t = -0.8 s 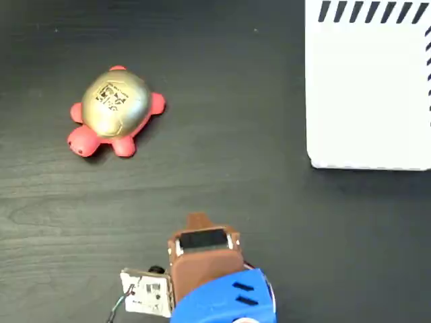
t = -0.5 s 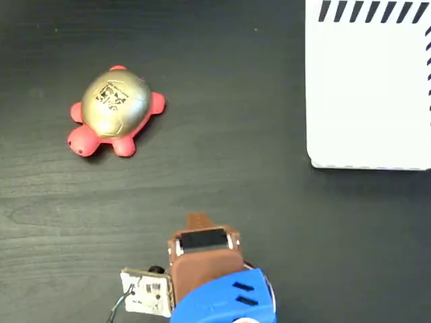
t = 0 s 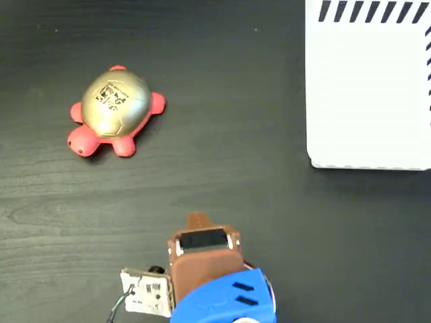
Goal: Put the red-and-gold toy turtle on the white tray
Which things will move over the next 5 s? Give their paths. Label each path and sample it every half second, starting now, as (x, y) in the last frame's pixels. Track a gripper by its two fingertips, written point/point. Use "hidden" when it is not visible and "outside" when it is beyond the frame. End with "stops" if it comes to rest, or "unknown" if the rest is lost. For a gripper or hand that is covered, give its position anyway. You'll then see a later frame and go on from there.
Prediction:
red-and-gold toy turtle: (116, 110) (116, 110) (116, 110) (116, 110) (116, 110) (116, 110) (116, 110) (116, 110) (116, 108) (114, 96) (107, 63)
brown robot gripper: (197, 213)/(198, 218) (195, 213)/(196, 218) (161, 152)/(166, 162) (125, 86)/(134, 103) (119, 71)/(138, 117) (120, 72)/(143, 130) (121, 74)/(144, 134) (122, 75)/(142, 128) (121, 74)/(138, 120) (118, 62)/(135, 110) (111, 29)/(129, 83)

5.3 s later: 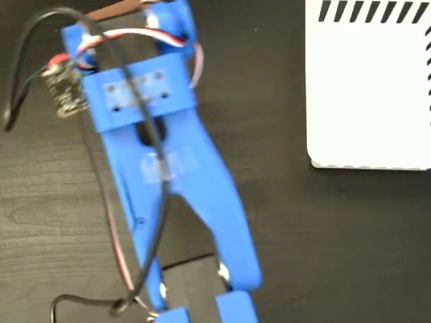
red-and-gold toy turtle: (103, 46) (260, 31) (380, 57) (383, 70) (385, 73) (370, 69) stops
brown robot gripper: (108, 12)/(125, 69) (280, 8)/(270, 60) (403, 30)/(382, 85) (403, 45)/(383, 97) (405, 47)/(384, 102) (405, 47)/(377, 121) (405, 47)/(377, 121) (405, 16)/(379, 87) (282, 25)/(274, 61) (201, 175)/(202, 182) (198, 189)/(200, 196)

